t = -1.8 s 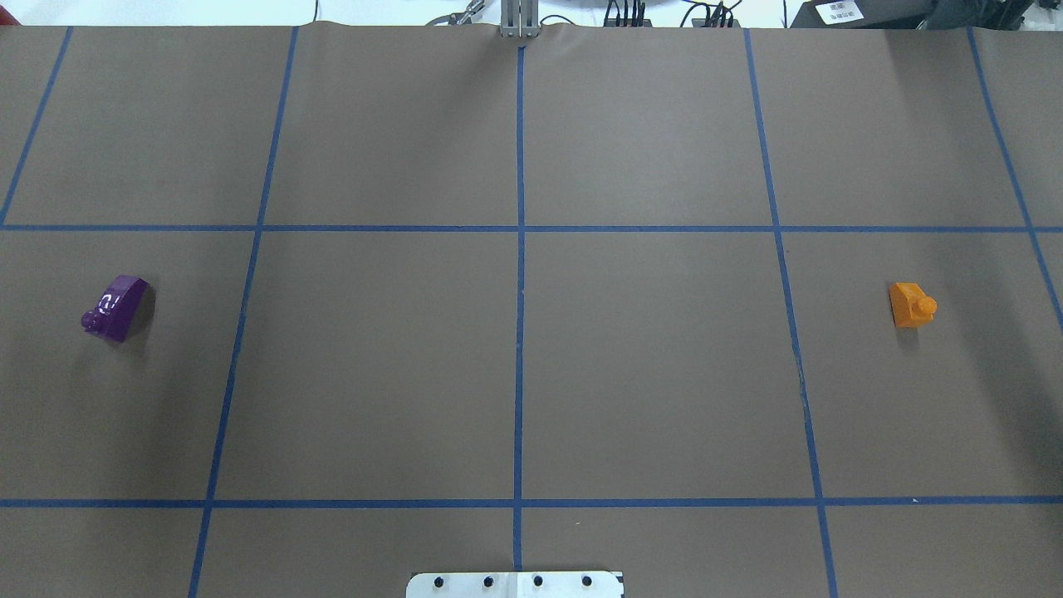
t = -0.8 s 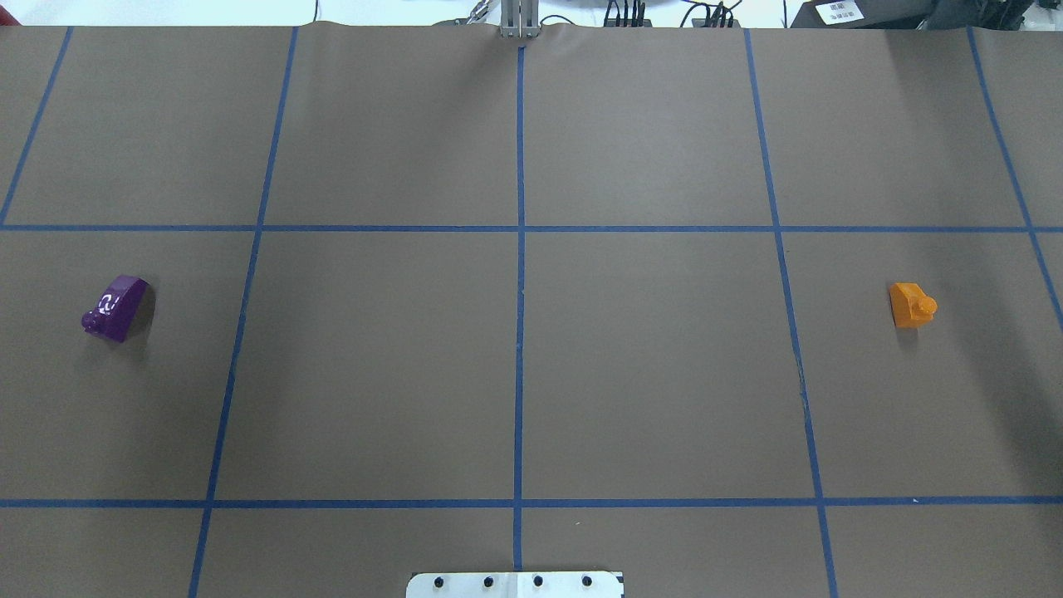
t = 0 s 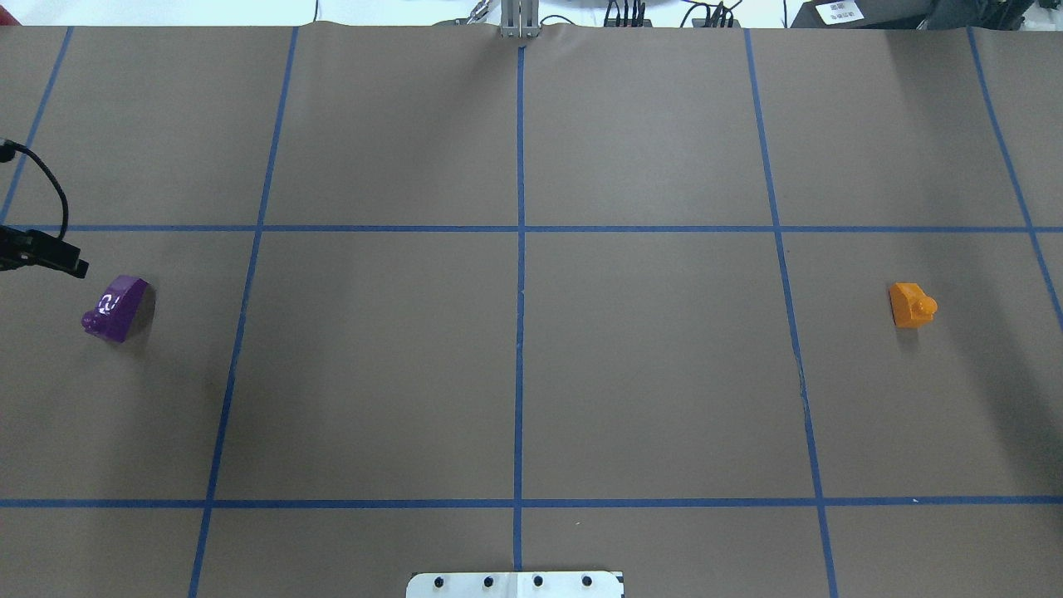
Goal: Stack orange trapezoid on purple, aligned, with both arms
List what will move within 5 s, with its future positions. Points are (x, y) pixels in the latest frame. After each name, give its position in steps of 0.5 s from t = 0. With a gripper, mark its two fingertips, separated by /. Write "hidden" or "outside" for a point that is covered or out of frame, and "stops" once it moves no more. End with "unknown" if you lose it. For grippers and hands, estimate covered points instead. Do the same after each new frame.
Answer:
purple trapezoid block: (116, 309) (116, 309) (134, 295) (153, 278) (173, 261) (285, 226) (453, 241) (504, 246) (508, 254) stops
robot's left gripper: (8, 253)/(71, 263) (55, 290)/(117, 298) (80, 298)/(136, 308) (105, 309)/(128, 313) (146, 274)/(169, 278) (271, 221)/(294, 227) (435, 239)/(456, 249) (492, 239)/(511, 250) (497, 253)/(517, 265) (474, 204)/(526, 232) (400, 92)/(462, 113)
robot's right gripper: outside outside outside outside outside outside outside outside outside outside (968, 230)/(1030, 234)

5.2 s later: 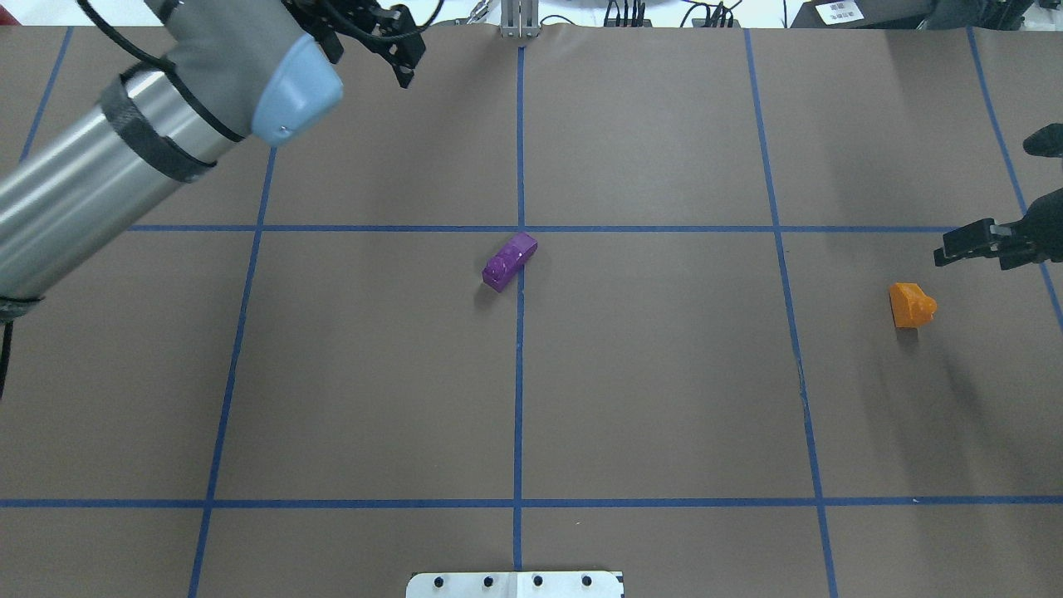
orange trapezoid block: (912, 304) (912, 304) (912, 304) (912, 304) (913, 298) (917, 279) (847, 225) (666, 188) (610, 204) (559, 224) (509, 243)
robot's left gripper: (338, 59)/(402, 82) (184, 10)/(248, 45) (157, 10)/(221, 45) (145, 18)/(209, 53) (147, 21)/(210, 56) (144, 21)/(208, 56) (86, 30)/(148, 67) outside/(23, 105) outside outside outside
robot's right gripper: (930, 259)/(990, 261) (902, 298)/(962, 299) (882, 310)/(938, 309) (872, 310)/(923, 309) (881, 314)/(919, 313) (892, 290)/(913, 290) (821, 230)/(842, 232) (641, 190)/(663, 199) (517, 199)/(537, 212) (486, 229)/(503, 243) (488, 246)/(504, 261)

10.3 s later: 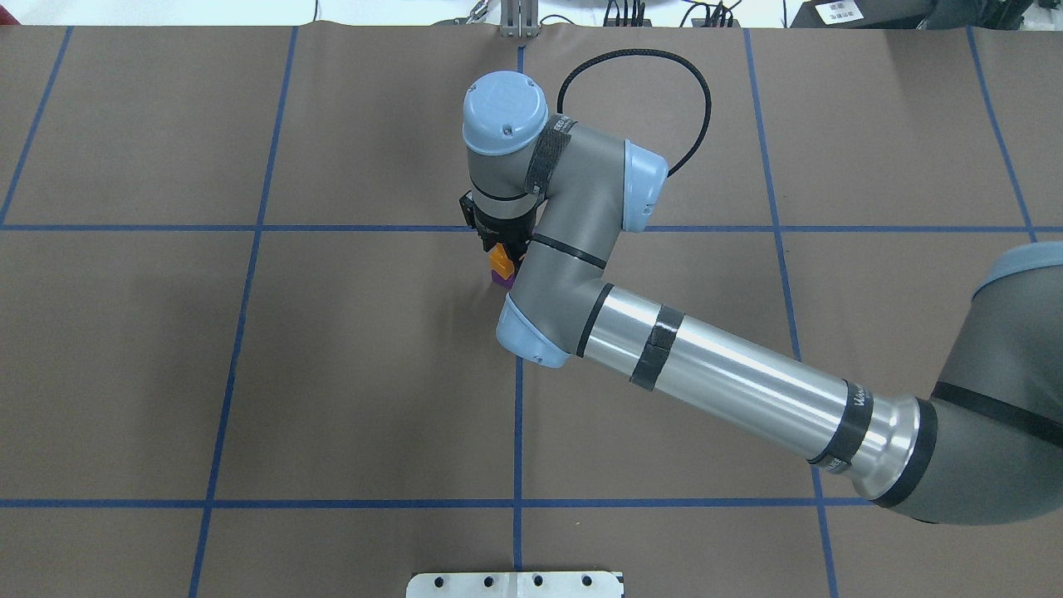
robot's right gripper: (493, 253)/(516, 272) (482, 229)/(527, 268) (570, 201)/(631, 239) (813, 179)/(891, 192) outside outside outside outside outside outside outside

